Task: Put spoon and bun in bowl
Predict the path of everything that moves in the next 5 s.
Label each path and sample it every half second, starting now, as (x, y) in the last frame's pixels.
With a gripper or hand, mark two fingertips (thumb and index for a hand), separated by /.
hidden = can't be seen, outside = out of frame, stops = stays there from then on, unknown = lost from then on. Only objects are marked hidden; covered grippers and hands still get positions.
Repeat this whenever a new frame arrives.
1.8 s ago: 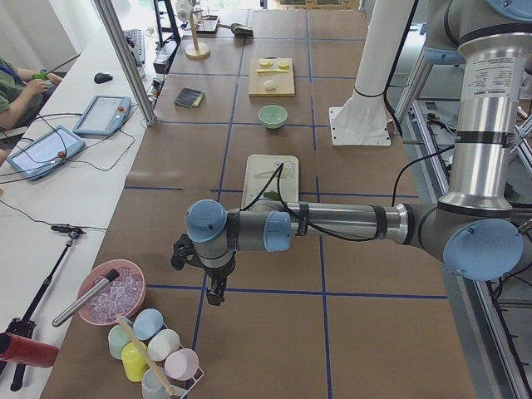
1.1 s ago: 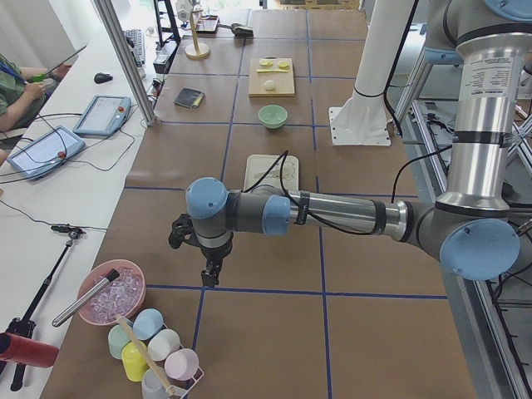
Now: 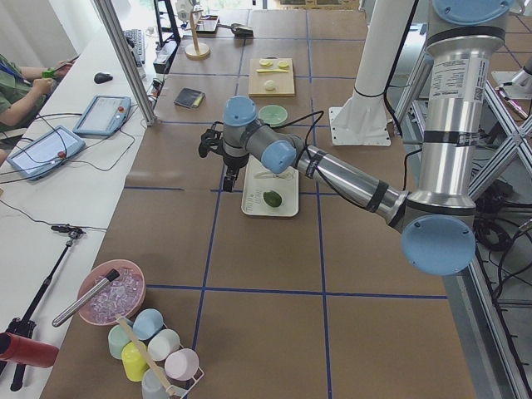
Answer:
white spoon: (271, 174) (271, 174) (271, 174) (271, 174) (271, 174) (271, 174) (271, 174) (271, 172) (270, 167) (266, 145) (263, 126)
robot's left gripper: (229, 191)/(238, 169) (241, 182)/(246, 162) (250, 172)/(252, 154) (258, 173)/(258, 156) (262, 179)/(261, 164) (264, 180)/(264, 168) (267, 179)/(266, 169) (267, 176)/(267, 172) (267, 171)/(267, 168) (265, 150)/(265, 147) (260, 129)/(259, 126)
robot's right gripper: (255, 5)/outside (251, 12)/(252, 7) (246, 24)/(249, 21) (249, 42)/(252, 37) (251, 52)/(255, 47) (253, 57)/(257, 52) (254, 60)/(258, 54) (254, 60)/(258, 55) (255, 64)/(259, 58) (261, 75)/(263, 68) (267, 87)/(268, 78)

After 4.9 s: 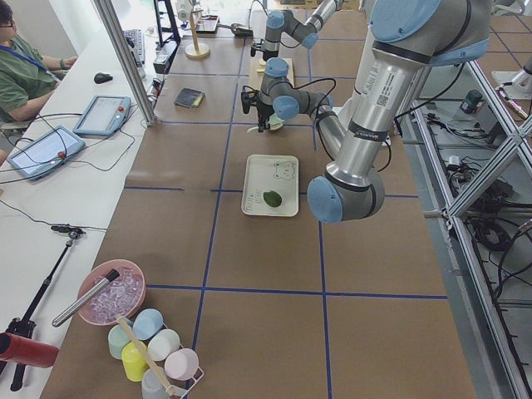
white spoon: (263, 127) (263, 124) (262, 120) (262, 117) (264, 115) (266, 113) (266, 115) (265, 117) (265, 119) (265, 119) hidden
hand in image (person's left) on the right: (72, 60)/(77, 58) (68, 63)/(74, 63) (65, 67)/(71, 67) (63, 69)/(68, 71) (63, 69)/(68, 72) (63, 70)/(67, 72) (63, 69)/(68, 72) (64, 68)/(68, 71) (66, 65)/(70, 67) (68, 60)/(74, 61) (67, 59)/(72, 61)
robot's left gripper: (261, 132)/(260, 129) (259, 123)/(259, 120) (259, 122)/(258, 119) (257, 119)/(256, 116) (254, 114)/(253, 111) (261, 113)/(260, 110) (267, 114)/(266, 111) (259, 118)/(254, 102) (246, 121)/(244, 104) (229, 134)/(231, 118) (213, 148)/(218, 133)
robot's right gripper: (266, 84)/(267, 76) (269, 89)/(271, 79) (271, 89)/(272, 79) (271, 87)/(271, 84) (268, 81)/(268, 80) (264, 78)/(265, 77) (264, 78)/(264, 77) (263, 80)/(263, 79) (267, 92)/(267, 91) (270, 103)/(270, 102) (270, 110)/(271, 105)

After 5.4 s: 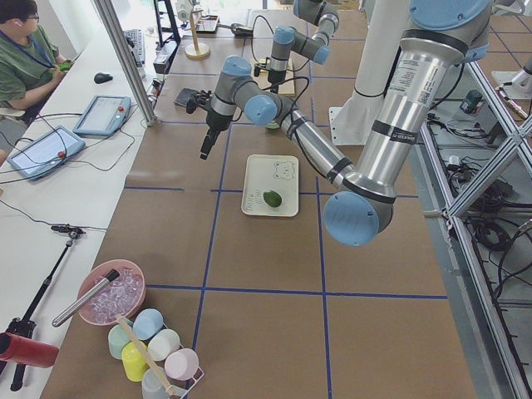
hand in image (person's right) on the left: (60, 68)/(66, 71) (61, 68)/(67, 70) (63, 68)/(69, 69) (61, 65)/(67, 66) (53, 56)/(59, 58) (56, 56)/(61, 58) (58, 56)/(64, 57) (64, 56)/(69, 58) stops
hand in image (person's left) on the right: (65, 58)/(71, 61) (66, 58)/(72, 60) (67, 59)/(74, 60) (68, 59)/(75, 60) (67, 58)/(75, 60) (67, 60)/(73, 63) (66, 61)/(72, 65) (66, 56)/(72, 59) (70, 50)/(77, 53) (73, 47)/(80, 50) (73, 50)/(80, 55)
robot's left gripper: (204, 158)/(211, 144) (188, 184)/(201, 168) (183, 213)/(197, 194) (197, 250)/(210, 226) (212, 268)/(224, 242) (217, 273)/(228, 246) (228, 286)/(239, 258) (232, 291)/(242, 263) (238, 302)/(246, 272) (233, 301)/(241, 271) (232, 300)/(240, 270)
robot's right gripper: (270, 110)/(271, 102) (270, 110)/(271, 102) (267, 105)/(268, 97) (261, 76)/(261, 67) (253, 47)/(252, 38) (257, 27)/(254, 18) (262, 12)/(258, 6) (266, 7)/(263, 2) stops

